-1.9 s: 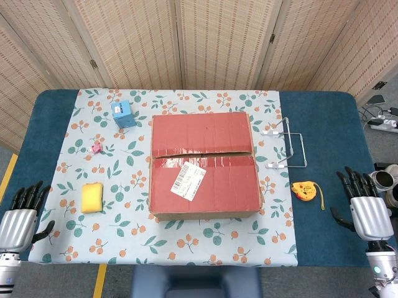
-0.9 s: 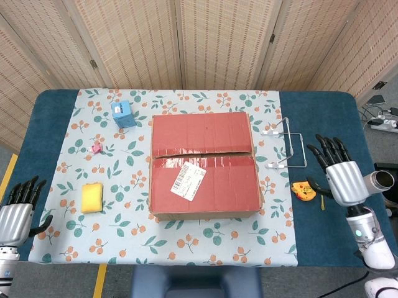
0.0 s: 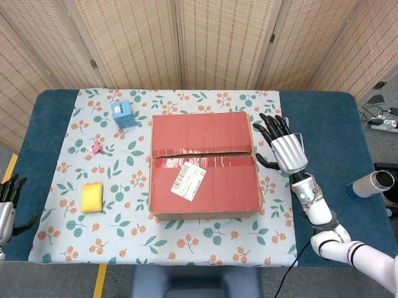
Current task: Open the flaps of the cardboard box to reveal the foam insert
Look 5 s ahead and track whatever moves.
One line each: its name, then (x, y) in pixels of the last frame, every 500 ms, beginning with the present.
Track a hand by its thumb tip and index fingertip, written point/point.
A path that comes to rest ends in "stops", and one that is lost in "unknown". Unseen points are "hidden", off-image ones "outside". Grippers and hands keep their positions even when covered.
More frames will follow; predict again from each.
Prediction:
cardboard box with red flaps: (205, 166) (205, 166) (205, 166) (203, 152) (204, 162) stops
left robot hand: (37, 215)/(26, 178) (38, 214)/(27, 178) (39, 215)/(29, 179) (40, 214)/(30, 179) (35, 213)/(24, 177) (39, 211)/(29, 176) (51, 209)/(45, 176) (49, 209)/(42, 176) (48, 209)/(41, 176) (50, 209)/(44, 176) (53, 208)/(49, 176)
right robot hand: (257, 154)/(253, 124) (251, 151)/(246, 121) (248, 140)/(244, 102) (248, 103)/(250, 70) (244, 88)/(248, 57) (239, 112)/(239, 81) (269, 138)/(264, 110) (258, 151)/(250, 126) (252, 159)/(241, 135) (260, 164)/(245, 133) (264, 214)/(241, 168)

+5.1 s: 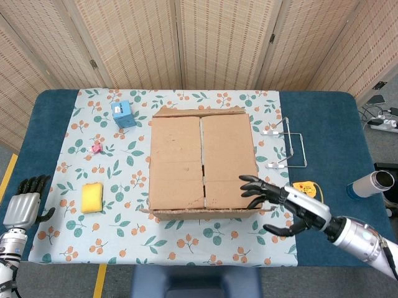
cardboard box with red flaps: (204, 165) (204, 179) (205, 181) (205, 181) (205, 181) (205, 181) (205, 181) (207, 181) (214, 180) (217, 178) (223, 175)
left robot hand: (54, 208)/(50, 176) (58, 209)/(55, 177) (52, 207)/(47, 174) (48, 206)/(41, 173) (43, 204)/(33, 171) (42, 204)/(32, 171) (39, 204)/(30, 171) (39, 204)/(30, 171) (42, 205)/(33, 172) (46, 205)/(38, 173) (51, 206)/(45, 174)
right robot hand: (264, 226)/(239, 177) (275, 262)/(252, 207) (248, 188)/(256, 178) (194, 174)/(205, 159) (190, 174)/(200, 155) (188, 180)/(186, 146) (187, 184)/(184, 150) (196, 186)/(193, 152) (211, 175)/(211, 139) (239, 164)/(243, 124) (279, 169)/(290, 127)

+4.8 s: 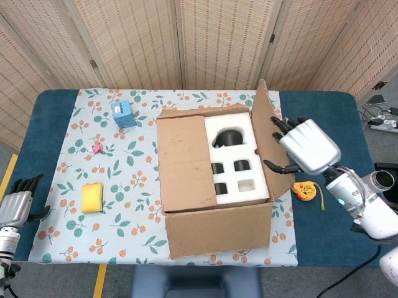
left robot hand: (49, 206)/(43, 174) (54, 206)/(49, 173) (70, 188)/(71, 152) (104, 146)/(111, 132) (142, 139)/(146, 140) (152, 139)/(170, 130) (180, 145)/(194, 142) (197, 150)/(210, 147) (207, 153)/(217, 150) (207, 154)/(216, 151) (201, 153)/(211, 150)
right robot hand: (264, 161)/(272, 118) (303, 182)/(316, 141) (333, 184)/(340, 144) (355, 192)/(356, 152) (385, 211)/(375, 165) (396, 217)/(379, 174) outside outside outside outside outside

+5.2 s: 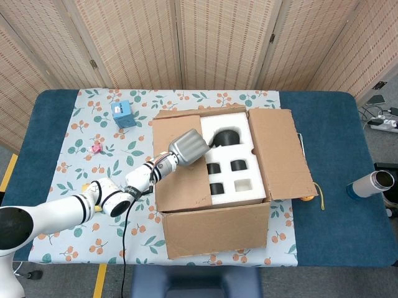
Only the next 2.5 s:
cardboard box with red flaps: (226, 175) (226, 175) (225, 174) (224, 174) (211, 174) (220, 175)
left robot hand: (198, 152)/(208, 150) (194, 147)/(203, 145) (183, 134)/(191, 137) (155, 123)/(167, 119) (109, 125)/(121, 112) (61, 148)/(72, 111)
right robot hand: outside outside outside (393, 210)/(377, 173) (389, 207)/(377, 175) (382, 202)/(378, 168)

